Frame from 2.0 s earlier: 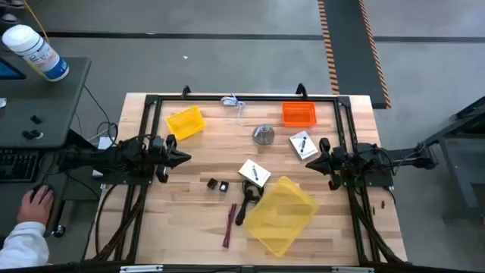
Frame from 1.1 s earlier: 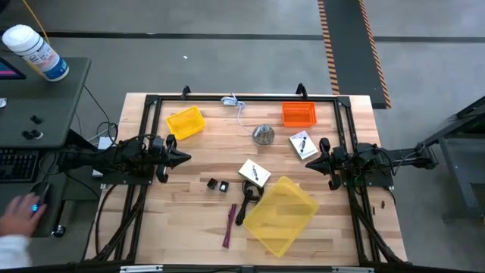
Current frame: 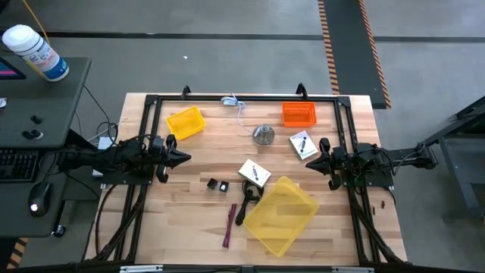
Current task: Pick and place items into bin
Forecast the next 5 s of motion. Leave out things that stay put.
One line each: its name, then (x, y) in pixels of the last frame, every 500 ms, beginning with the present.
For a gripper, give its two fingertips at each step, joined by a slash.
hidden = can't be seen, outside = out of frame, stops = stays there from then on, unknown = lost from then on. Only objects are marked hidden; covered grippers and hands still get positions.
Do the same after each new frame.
robot's left gripper: (191, 158)/(191, 158) (191, 158)/(191, 158) (191, 157)/(191, 158) (191, 157)/(191, 157) (187, 146)/(187, 146) (184, 133)/(184, 133) (188, 137)/(188, 137) (194, 143)/(194, 143) (199, 140)/(199, 140) stops
robot's right gripper: (306, 166)/(305, 165) (306, 166)/(305, 165) (306, 166)/(305, 165) (306, 165)/(305, 165) (306, 157)/(306, 156) (321, 125)/(321, 125) (321, 121)/(321, 121) (312, 122)/(314, 121) (298, 143)/(305, 141) (292, 149)/(302, 145) (297, 155)/(305, 150)

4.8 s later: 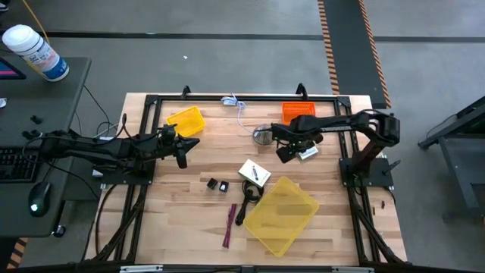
white cardboard box: (303, 145) (304, 145) (305, 146) (303, 144) (301, 145) hidden (298, 108) (294, 104) (299, 108) (299, 112) (299, 116)
robot's right gripper: (295, 154)/(304, 149) (295, 154)/(302, 148) (299, 159)/(306, 154) (299, 156)/(302, 154) (296, 156)/(296, 156) (300, 158)/(300, 158) (295, 134)/(295, 134) (303, 116)/(303, 116) (308, 114)/(308, 114) (308, 116)/(308, 112) (282, 132)/(283, 128)

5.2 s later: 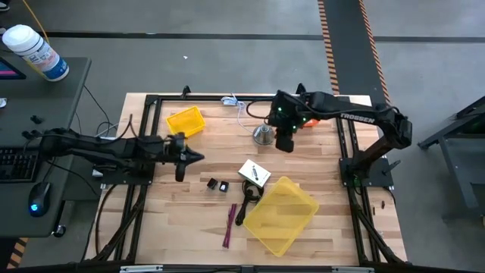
robot's left gripper: (205, 158)/(205, 158) (230, 163)/(230, 163) (243, 164)/(241, 171) (245, 162)/(242, 173) (247, 165)/(244, 175) (247, 171)/(242, 180) (246, 169)/(243, 178) (250, 169)/(247, 175) stops
robot's right gripper: (275, 138)/(276, 133) (281, 149)/(282, 144) (295, 151)/(297, 147) (302, 162)/(304, 159) (302, 168)/(303, 164) (302, 166)/(303, 162) (301, 165)/(303, 161) stops

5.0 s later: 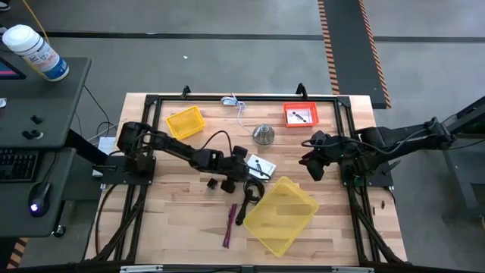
robot's left gripper: (246, 170)/(245, 173) (246, 174)/(246, 174) (253, 170)/(253, 170) (248, 166)/(248, 166) (247, 160)/(247, 160) (243, 157)/(243, 157) (237, 156)/(237, 156) (234, 151)/(234, 151) stops
robot's right gripper: (300, 162)/(302, 159) (299, 161)/(301, 158) (299, 159)/(301, 156) (302, 157)/(304, 153) (290, 158)/(292, 155) (279, 162)/(282, 159) (274, 164)/(280, 158) (275, 162)/(280, 156) (273, 167)/(277, 163) (272, 167)/(272, 167) (272, 159)/(272, 159)

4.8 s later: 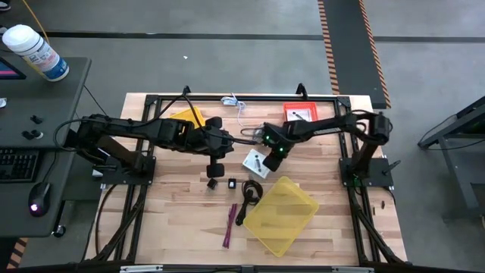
white cardboard box: (258, 164) (268, 169) stops
robot's left gripper: (233, 149)/(233, 149) (233, 148)/(233, 148) (236, 158)/(236, 158) (245, 165)/(244, 168) (226, 171)/(226, 171) (214, 175)/(215, 176) (209, 174)/(216, 181) (207, 175)/(218, 184) (208, 177)/(219, 186) (209, 180)/(220, 188) (213, 184)/(217, 187)
robot's right gripper: (272, 162)/(272, 162) (279, 155)/(279, 155) (283, 150)/(283, 150) (294, 145)/(294, 145) (300, 139)/(300, 139) stops

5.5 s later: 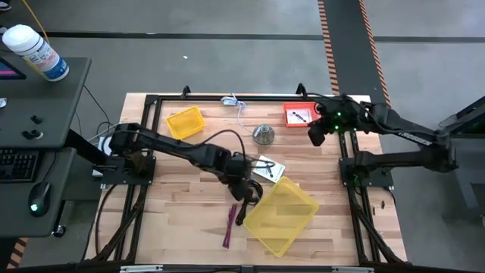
robot's left gripper: (236, 180)/(240, 185) (268, 193)/(267, 200) (276, 205)/(274, 211) (278, 208)/(276, 214) (280, 206)/(278, 213) (271, 198)/(269, 213) (230, 174)/(239, 181) (227, 179)/(237, 183) (228, 181)/(238, 185) (230, 183)/(235, 185) (265, 191)/(267, 197)
robot's right gripper: (308, 125)/(308, 125) (309, 116)/(309, 116) (304, 132)/(304, 132) (312, 151)/(312, 151) (315, 153)/(315, 153) (312, 150)/(312, 150) (308, 147)/(308, 147) stops

